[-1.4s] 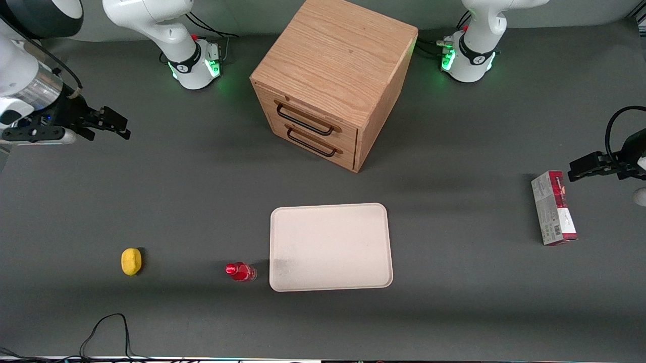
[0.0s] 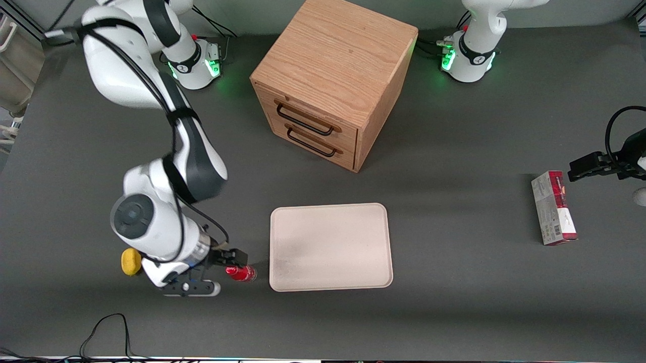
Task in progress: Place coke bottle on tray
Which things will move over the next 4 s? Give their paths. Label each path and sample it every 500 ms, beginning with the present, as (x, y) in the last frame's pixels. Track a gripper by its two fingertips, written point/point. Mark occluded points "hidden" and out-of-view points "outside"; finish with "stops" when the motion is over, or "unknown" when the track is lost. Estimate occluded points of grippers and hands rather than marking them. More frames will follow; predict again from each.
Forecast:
red coke bottle: (240, 271) (240, 271) (245, 267) (255, 259) (266, 250) (276, 254) (282, 262) stops
left gripper: (246, 265)/(246, 254) (249, 270)/(249, 260) (252, 269)/(253, 259) (257, 260)/(259, 249) (262, 250)/(265, 239) (275, 254)/(278, 243) (287, 264)/(290, 249) (276, 259)/(279, 242) (243, 241)/(246, 229)

